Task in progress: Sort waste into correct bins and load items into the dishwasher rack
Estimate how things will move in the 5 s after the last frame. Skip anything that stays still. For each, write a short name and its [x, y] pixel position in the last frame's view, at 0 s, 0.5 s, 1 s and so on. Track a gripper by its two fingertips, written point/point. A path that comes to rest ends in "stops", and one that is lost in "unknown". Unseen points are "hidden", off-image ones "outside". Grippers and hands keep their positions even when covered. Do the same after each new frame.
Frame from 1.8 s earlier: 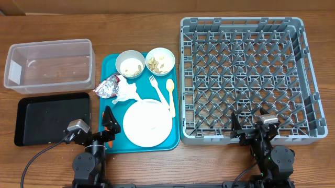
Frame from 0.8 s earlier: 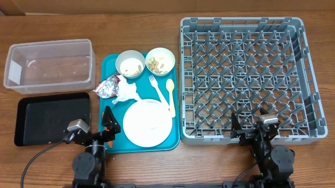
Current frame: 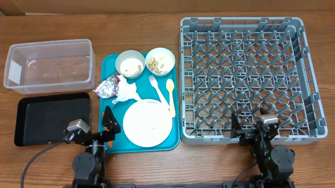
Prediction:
white cup: [148, 115] [148, 115] [148, 115] [148, 115] [148, 115] [148, 115] [164, 94] [181, 79] [199, 88] [207, 91] [207, 90]
robot's left gripper: [85, 115]/[107, 107] [101, 112]/[125, 112] [96, 94]/[125, 89] [122, 106]/[142, 103] [128, 115]/[142, 114] [138, 117]/[138, 117] [145, 84]/[145, 84] [170, 75]/[170, 75] [187, 83]/[187, 83] [198, 87]/[198, 87] [188, 83]/[197, 86]
robot's right gripper: [233, 113]/[261, 109] [235, 111]/[263, 104] [232, 100]/[259, 93] [233, 98]/[257, 107] [233, 101]/[255, 111] [234, 101]/[254, 110] [210, 98]/[223, 91] [208, 106]/[212, 89] [210, 110]/[211, 86] [211, 106]/[212, 86] [211, 103]/[212, 86]

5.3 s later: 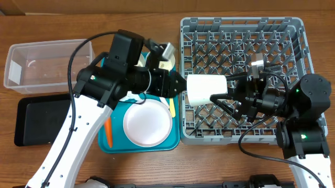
white cup: [206, 89] [209, 85] [245, 102] [260, 119] [257, 123] [254, 122] stops
pale pink plate: [148, 123] [148, 123] [148, 123] [148, 123] [148, 123] [148, 123] [148, 123] [148, 123] [147, 115] [145, 106] [157, 85]
robot's left gripper: [174, 83]/[186, 84] [147, 80]/[162, 79] [128, 79]/[147, 78] [126, 78]/[146, 77] [126, 78]/[147, 77] [120, 71]/[144, 71] [126, 96]/[139, 95] [118, 124]/[131, 120] [126, 127]/[127, 127] [121, 123]/[122, 123] [134, 80]/[134, 80]
robot's right gripper: [211, 96]/[213, 82] [212, 89]/[218, 83] [251, 97]/[268, 103] [260, 111]/[277, 120] [252, 107]/[277, 120] [248, 75]/[275, 87] [232, 82]/[256, 91] [232, 85]/[256, 94] [232, 85]/[256, 93] [232, 85]/[256, 94] [222, 88]/[242, 86]

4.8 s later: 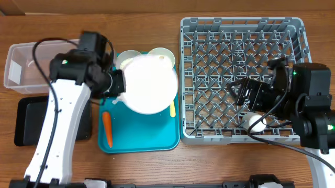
pale pink plate: [149, 84] [169, 86] [181, 84] [193, 77] [222, 76] [253, 71] [285, 54] [281, 54] [279, 55] [272, 56] [267, 61]
robot's left gripper: [120, 94]/[120, 94] [148, 79]/[148, 79] [152, 77]/[152, 77] [164, 77]/[164, 77] [159, 79]/[169, 82] [134, 81]/[155, 84] [132, 81]/[154, 85] [132, 81]/[154, 85] stops
robot's right gripper: [229, 86]/[253, 92] [216, 91]/[232, 84] [211, 94]/[221, 83] [210, 91]/[217, 85] [220, 82]/[222, 82] [272, 77]/[276, 78] [286, 57]/[289, 58] [291, 59]/[295, 59] [289, 58]/[292, 59] [284, 57]/[287, 57] [270, 62]/[284, 62]

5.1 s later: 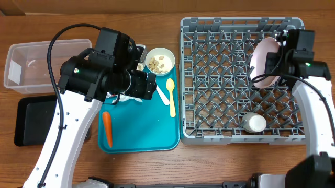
white plastic fork: [158, 89] [158, 89] [158, 89] [158, 89] [158, 89] [158, 89] [158, 89] [159, 88] [165, 84] [173, 82] [185, 89]
robot's left gripper: [130, 83]/[155, 87] [122, 77]/[152, 79] [124, 81]/[151, 81] [136, 90]/[154, 89] [79, 85]/[108, 74] [65, 108]/[99, 95] stops
robot's right gripper: [271, 61]/[286, 62] [267, 54]/[301, 56] [242, 75]/[260, 76] [239, 77]/[252, 79] [182, 76]/[196, 72] [159, 80]/[169, 76] [151, 88]/[159, 83] [156, 89]/[160, 87] [162, 90]/[163, 89] [178, 71]/[178, 70] [185, 68]/[194, 67]

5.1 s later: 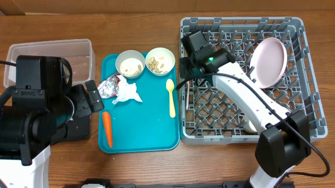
white cup: [254, 122] hidden hidden [258, 122] [261, 122] stops
yellow plastic spoon: [171, 97] [171, 97] [171, 97] [171, 97] [171, 97] [171, 97] [169, 98] [164, 99] [158, 101] stops
robot's right gripper: [183, 69]/[191, 68] [166, 87]/[173, 86] [168, 93]/[175, 92] [168, 91]/[176, 90] [161, 93]/[166, 92] [169, 95]/[174, 95] [165, 96]/[171, 95] [164, 99]/[166, 98] [163, 100]/[163, 100] [160, 102]/[164, 101] [150, 101]/[162, 97]

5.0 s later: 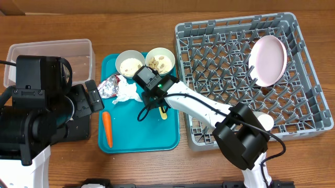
yellow plastic spoon: [158, 101] [156, 102] [156, 101] [156, 99] [157, 100] [159, 95] [167, 83] [183, 82] [193, 81] stops
robot's left gripper: [62, 107]/[97, 94] [62, 107]/[97, 94] [62, 107]/[97, 94] [62, 107]/[97, 94] [62, 107]/[97, 94] [62, 107]/[97, 94] [62, 107]/[97, 94] [62, 107]/[97, 94] [62, 97]/[97, 85] [82, 90]/[114, 80] [116, 92]/[141, 90]
robot's right gripper: [150, 101]/[162, 97] [153, 100]/[159, 98] [159, 98]/[159, 98] [151, 94]/[158, 92] [153, 99]/[160, 95] [157, 96]/[158, 96] [176, 64]/[178, 64] [189, 68]/[199, 66] [197, 56]/[219, 56] [235, 62]/[269, 64] [233, 65]/[266, 68]

